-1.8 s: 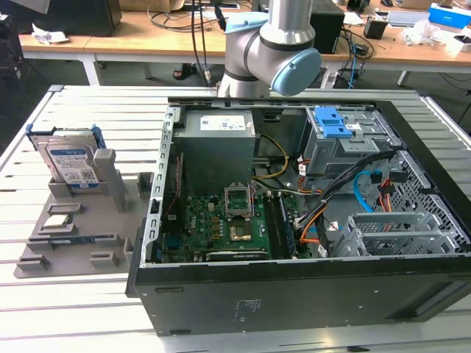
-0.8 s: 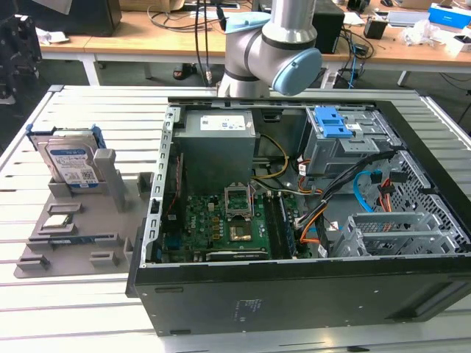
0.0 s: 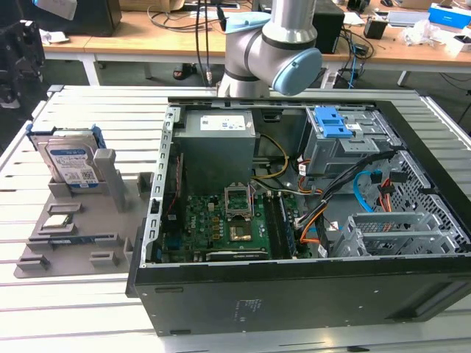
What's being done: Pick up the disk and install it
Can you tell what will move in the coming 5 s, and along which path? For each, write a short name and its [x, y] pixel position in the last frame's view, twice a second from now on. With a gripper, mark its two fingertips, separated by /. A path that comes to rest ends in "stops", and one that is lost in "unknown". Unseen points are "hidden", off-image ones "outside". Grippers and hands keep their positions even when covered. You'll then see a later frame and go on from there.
black robot gripper: [28, 121]/[43, 100] [34, 124]/[49, 104] [38, 120]/[52, 101] [41, 117]/[55, 99] [44, 114]/[57, 96] [45, 115]/[58, 97] [45, 116]/[58, 99] [46, 118]/[59, 100] [48, 122]/[61, 104] [50, 126]/[62, 108] [51, 129]/[63, 110]

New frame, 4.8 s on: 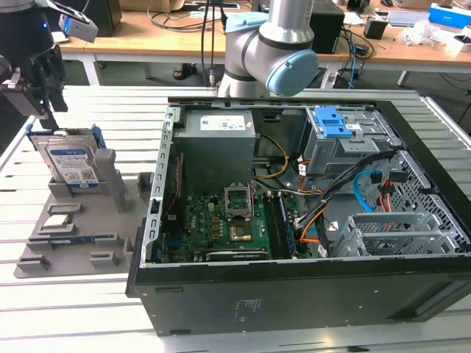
black robot gripper: [52, 129]/[63, 110] [51, 129]/[63, 111] [51, 129]/[63, 111] [53, 136]/[64, 117] [55, 142]/[66, 123] [57, 148]/[67, 129] [59, 155]/[69, 135] [60, 157]/[70, 138] stops

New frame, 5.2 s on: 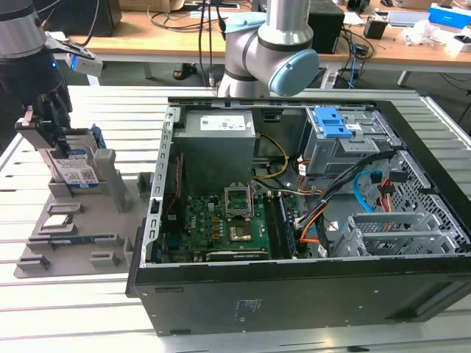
hard disk in blue caddy: [72, 159] [72, 158] [73, 158] [73, 157] [73, 157] [72, 156] [71, 154] [70, 151] [68, 149] [67, 146] [64, 145]
black robot gripper: [61, 157]/[71, 139] [61, 156]/[69, 141] [61, 155]/[67, 144] [61, 154]/[66, 145] [61, 154]/[66, 145] [60, 153]/[65, 143] [59, 151]/[64, 141] [58, 148]/[63, 139] [57, 146]/[62, 136] [55, 143]/[60, 133] [53, 139]/[58, 129]

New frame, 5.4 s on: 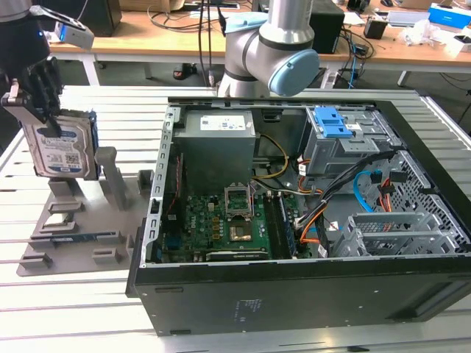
hard disk in blue caddy: [62, 143] [60, 140] [58, 136] [55, 129] [52, 125] [50, 120] [47, 115] [44, 109] [41, 102] [38, 93] [34, 83]
black robot gripper: [52, 136]/[57, 126] [50, 132]/[55, 122] [48, 127]/[53, 118] [45, 121]/[50, 111] [41, 115]/[47, 105] [39, 109]/[44, 100] [35, 103]/[41, 93] [32, 97]/[38, 87] [29, 90]/[35, 80] [24, 81]/[31, 71] [18, 70]/[25, 60]

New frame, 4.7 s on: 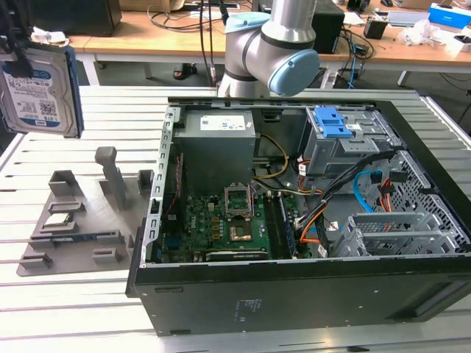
hard disk in blue caddy: [37, 90] [32, 79] [28, 71] [24, 62] [19, 52] [15, 43] [12, 34] [9, 26] [6, 18] [3, 10] [1, 4]
black robot gripper: [22, 76]/[29, 67] [16, 65]/[23, 56] [12, 56]/[19, 48] [7, 46]/[14, 38] [2, 36]/[9, 28] outside outside outside outside outside outside

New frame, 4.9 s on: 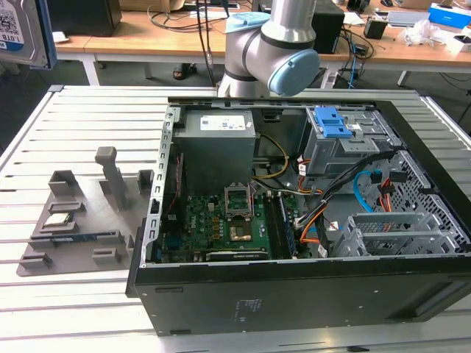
hard disk in blue caddy: [1, 4] [1, 2] [2, 1] [5, 1] [25, 1] [46, 1] [66, 1] [85, 1] [112, 1] [143, 1] [176, 1]

